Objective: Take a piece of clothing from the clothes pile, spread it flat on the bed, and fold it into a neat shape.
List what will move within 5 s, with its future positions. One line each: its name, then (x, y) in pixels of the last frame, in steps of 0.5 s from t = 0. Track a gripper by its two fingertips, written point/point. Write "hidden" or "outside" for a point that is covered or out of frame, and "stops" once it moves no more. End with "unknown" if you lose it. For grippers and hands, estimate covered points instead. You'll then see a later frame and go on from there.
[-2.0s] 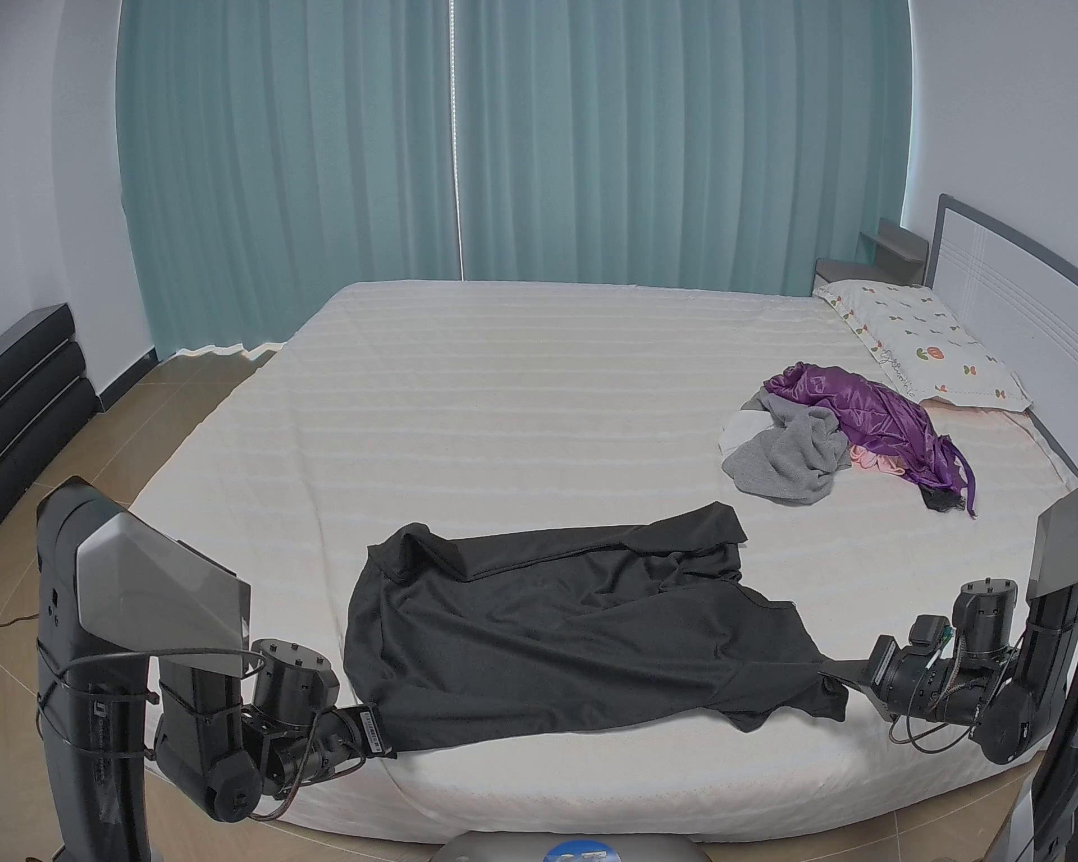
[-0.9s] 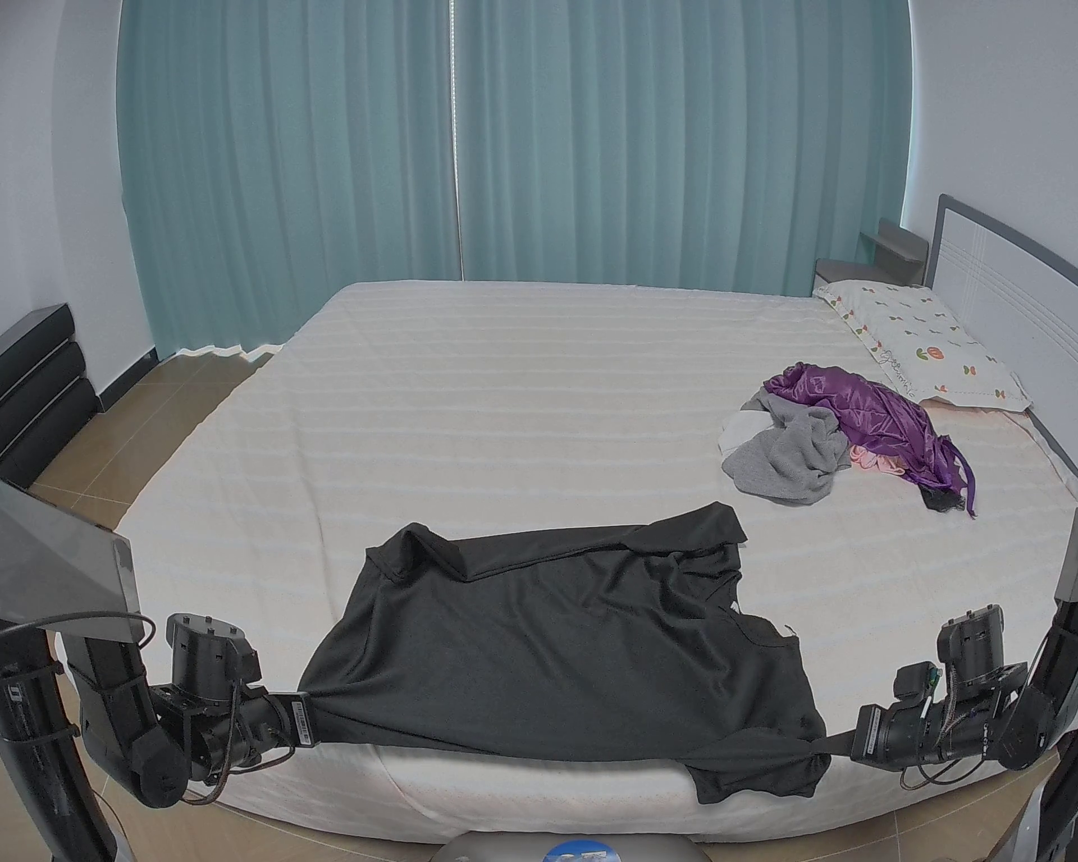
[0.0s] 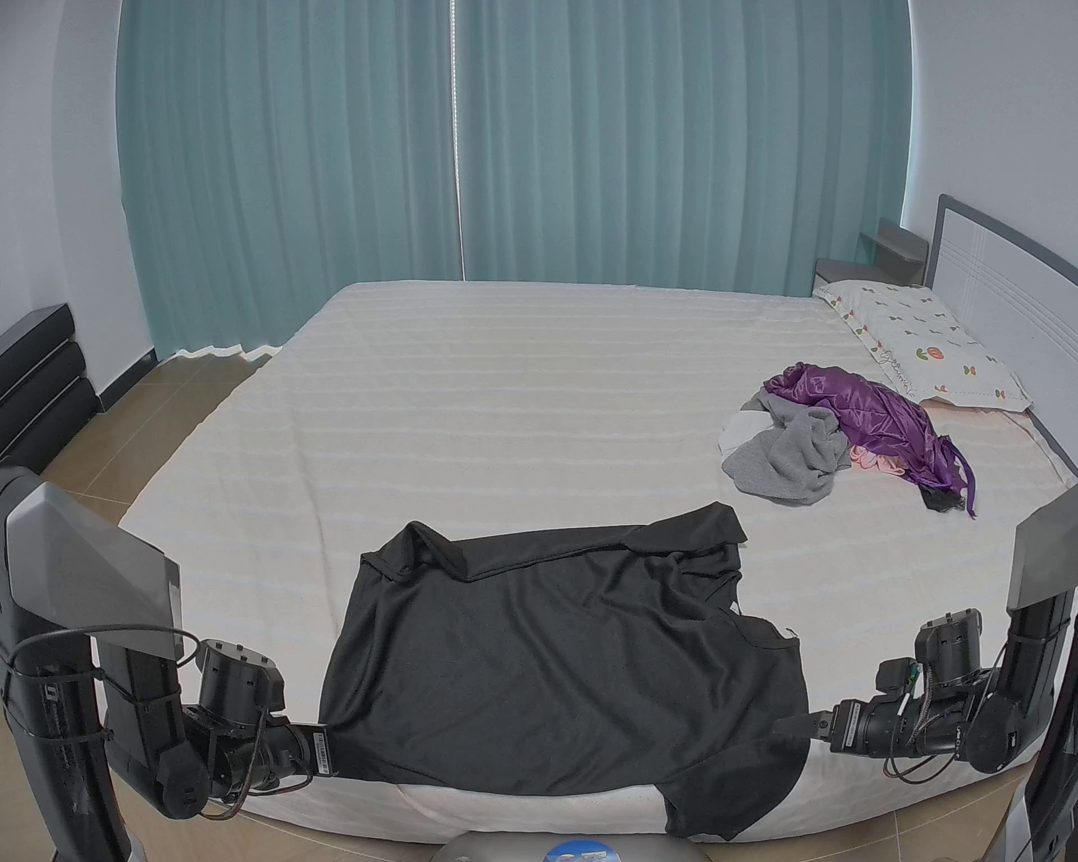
black T-shirt: (569, 667) (569, 667) (569, 667) (569, 667) (569, 667) (572, 670) (579, 678) (586, 687) (586, 694) (586, 694) (579, 686)
robot's left gripper: (319, 733)/(323, 733) (318, 731)/(322, 731) (320, 734)/(325, 735) (311, 730)/(339, 731) (278, 690)/(351, 683) (282, 668)/(351, 652) (285, 665)/(352, 644) (292, 646)/(356, 618) (337, 609)/(399, 582) (384, 600)/(452, 591) (354, 545)/(419, 542)
robot's right gripper: (778, 728)/(827, 738) (801, 727)/(808, 728) (822, 725)/(825, 726) (793, 708)/(840, 727) (792, 685)/(830, 719) (793, 672)/(823, 715) (793, 671)/(823, 714) (792, 672)/(822, 715) stops

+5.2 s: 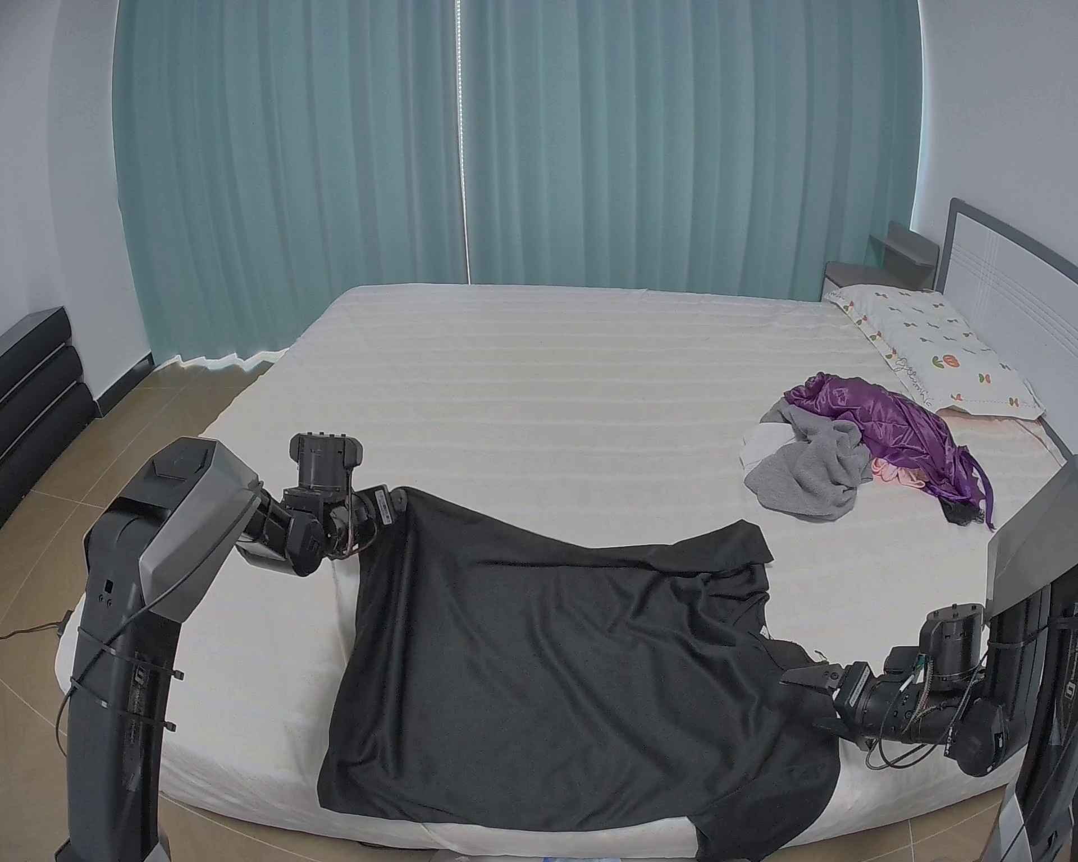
robot's left gripper: (341, 512)/(401, 496) (335, 512)/(382, 477) (358, 531)/(399, 491) (362, 521)/(390, 495) (359, 499)/(361, 496) (342, 474)/(345, 471) (316, 465)/(318, 463) (316, 472)/(318, 469) (344, 494)/(346, 491) (362, 496)/(364, 493) (372, 505)/(374, 503)
robot's right gripper: (786, 678)/(817, 721) (786, 680)/(817, 723) (783, 682)/(815, 724) (783, 682)/(815, 724) (784, 607)/(810, 656) (749, 539)/(787, 581) (713, 534)/(754, 570) (711, 533)/(746, 563) (752, 520)/(754, 523) (765, 502)/(768, 505) (762, 508)/(765, 511)

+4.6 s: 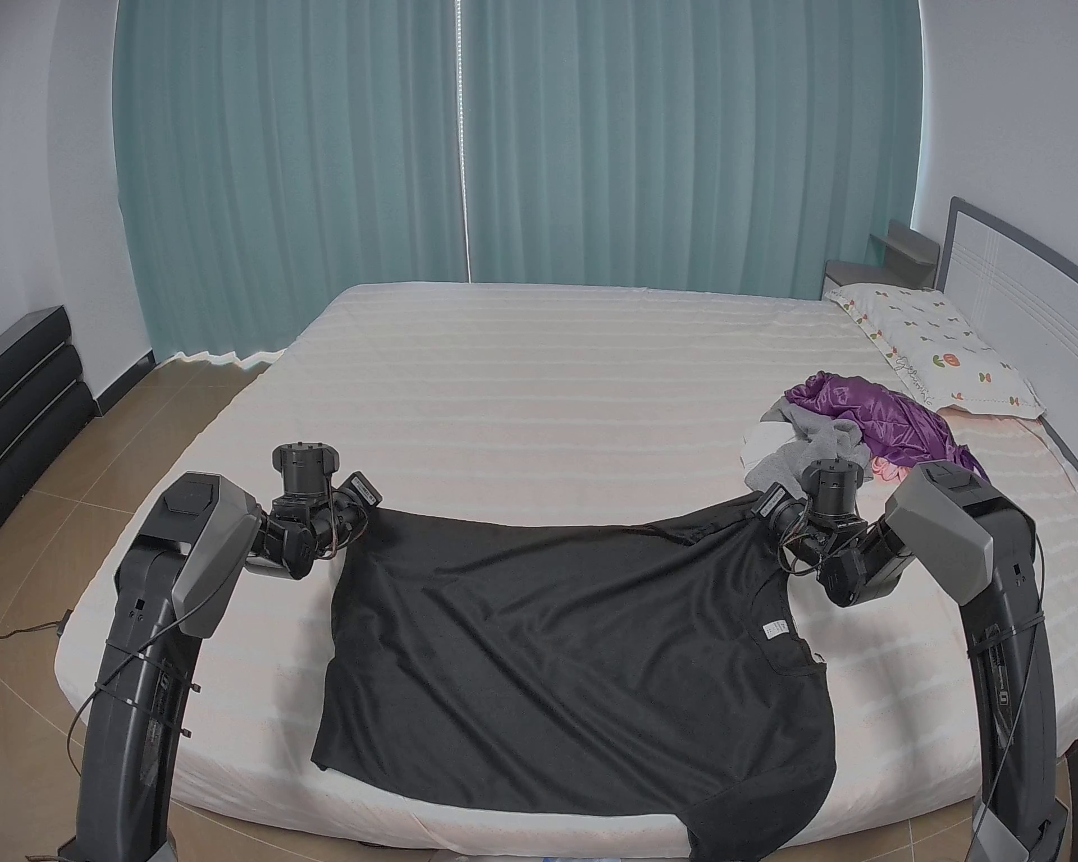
black T-shirt: (571, 665) (571, 665) (572, 665) (573, 665) (575, 649) (576, 642) (576, 649) (576, 653) (576, 653) (576, 648) (575, 635)
robot's left gripper: (368, 497)/(370, 495) (369, 504)/(371, 502) (347, 525)/(389, 489) (366, 508)/(370, 505) (344, 483)/(347, 480) (342, 486)/(344, 484) (330, 513)/(369, 476) (323, 512)/(360, 467) (313, 529)/(348, 479) (314, 616)/(357, 563) (317, 641)/(360, 587)
robot's right gripper: (764, 504)/(766, 506) (762, 508)/(765, 511) (764, 507)/(767, 510) (763, 508)/(765, 511) (769, 474)/(771, 477) (766, 474)/(769, 476) (743, 483)/(779, 512) (774, 490)/(811, 530) (801, 558)/(831, 606) (804, 624)/(834, 673) (792, 659)/(822, 708)

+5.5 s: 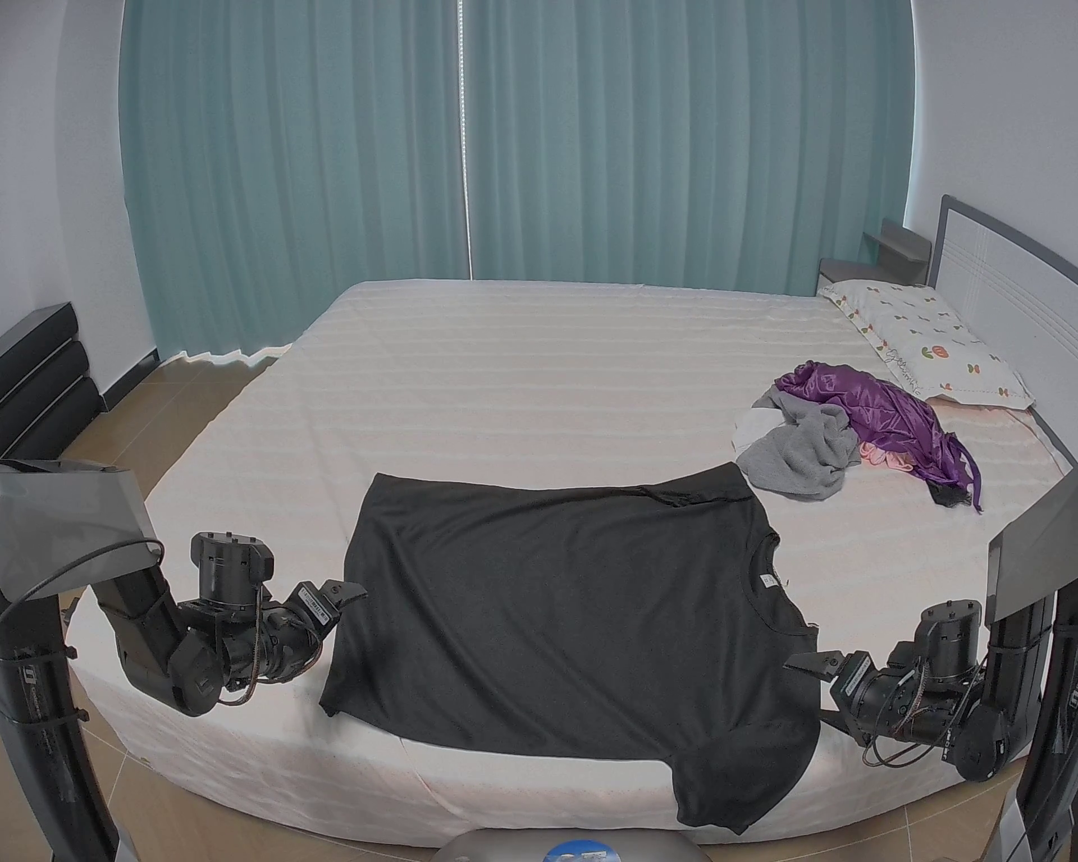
black T-shirt: (574, 621) (574, 609) (574, 596) (573, 591) (572, 591) (570, 591) (569, 592) (569, 593) (569, 594) stops
robot's left gripper: (317, 644)/(360, 590) (317, 645)/(361, 592) (317, 667)/(369, 623) (321, 676)/(379, 638) (347, 648)/(360, 640) (327, 659)/(331, 657) (320, 671)/(324, 669) (322, 673)/(326, 671) (322, 675)/(326, 674) (323, 693)/(327, 691) (324, 701)/(329, 700)
robot's right gripper: (790, 663)/(821, 712) (790, 664)/(821, 713) (790, 665)/(821, 714) (789, 666)/(820, 715) (789, 665)/(820, 714) (790, 666)/(821, 715) (786, 670)/(820, 715) (768, 652)/(807, 689) (780, 662)/(797, 675) (816, 669)/(818, 671) (814, 675)/(817, 676)

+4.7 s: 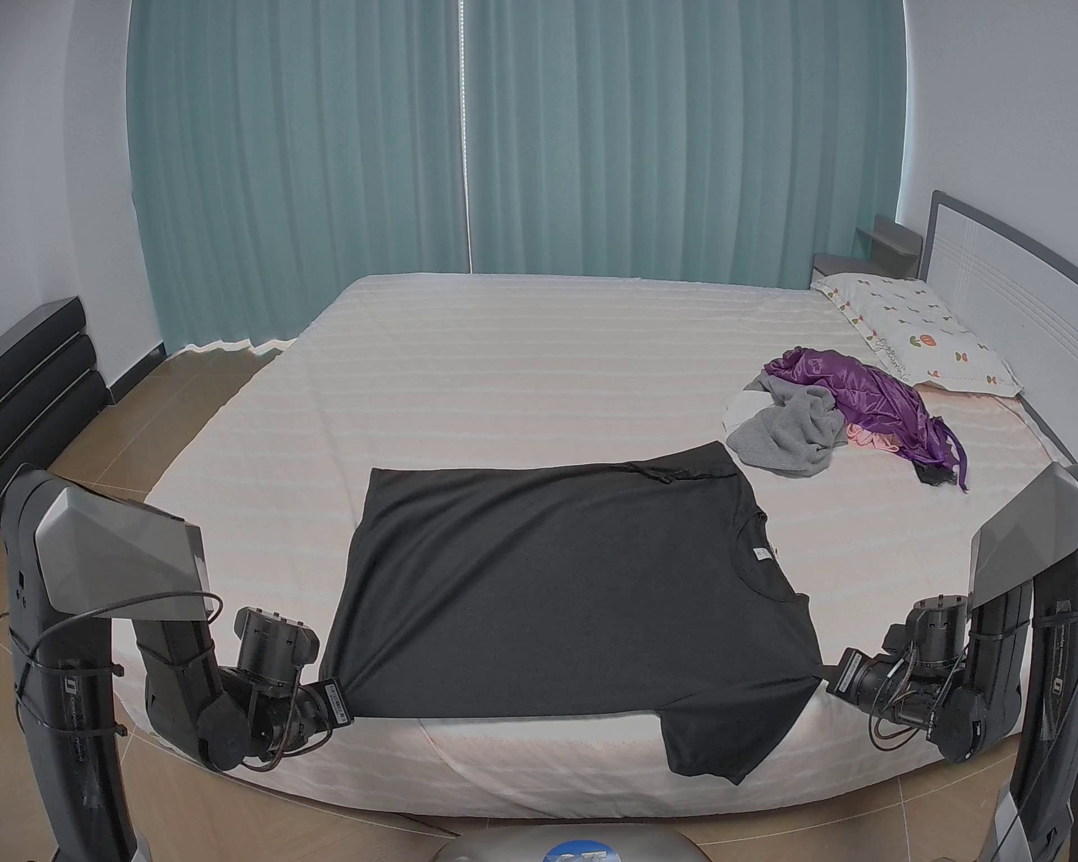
black T-shirt: (573, 601) (569, 603) (569, 603) (569, 603) (570, 602) (571, 601) (569, 603) (569, 603) (569, 603) (586, 603) (592, 620)
robot's left gripper: (322, 702)/(326, 700) (323, 701)/(332, 699) (286, 688)/(353, 666) (324, 724)/(388, 696) (333, 716)/(401, 693) (313, 686)/(382, 665) (276, 661)/(350, 649) (292, 647)/(356, 622) (287, 622)/(341, 584) (283, 625)/(336, 586) (296, 627)/(349, 588)
robot's right gripper: (820, 671)/(823, 673) (805, 676)/(816, 682) (796, 651)/(829, 691) stops

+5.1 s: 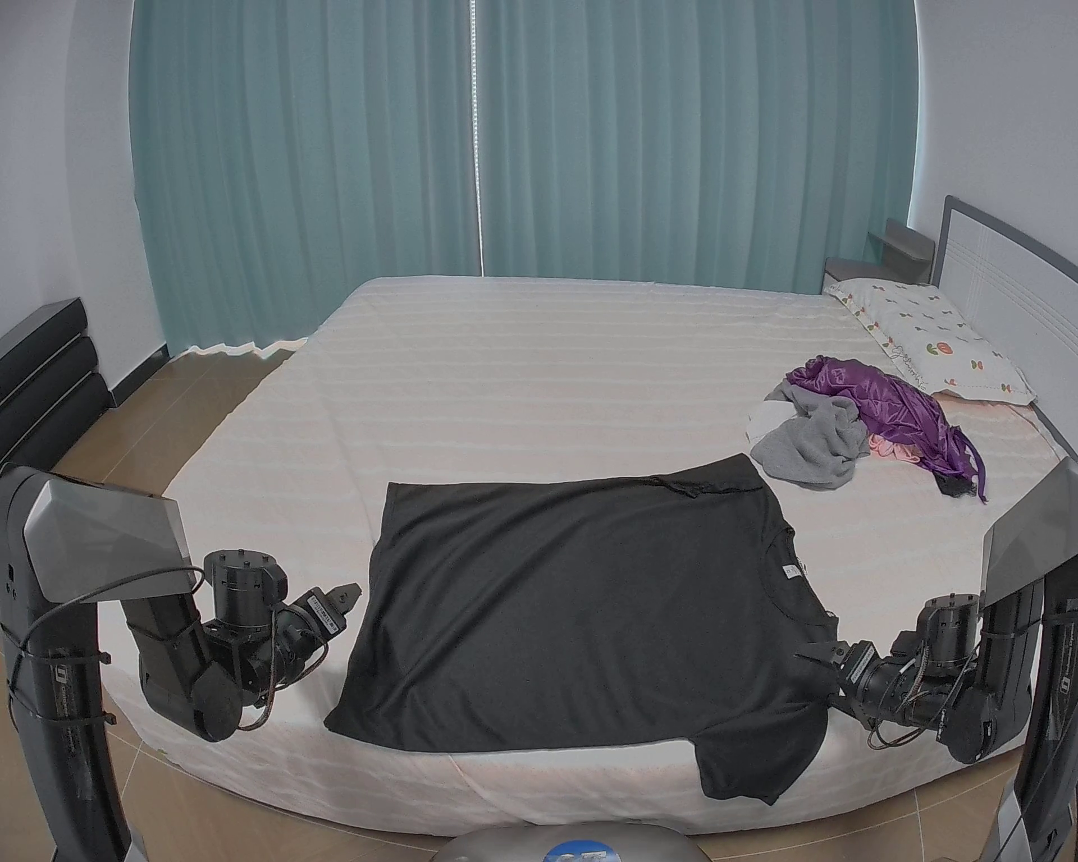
black T-shirt: (593, 625) (596, 648) stops
robot's left gripper: (299, 626)/(353, 588) (314, 593)/(365, 553) (362, 510)/(408, 471) (369, 504)/(413, 469) (374, 521)/(414, 491) (386, 496)/(388, 494) (374, 485)/(376, 483) (370, 473)/(373, 472) (350, 486)/(388, 461) (342, 498)/(386, 465) (318, 552)/(360, 509)

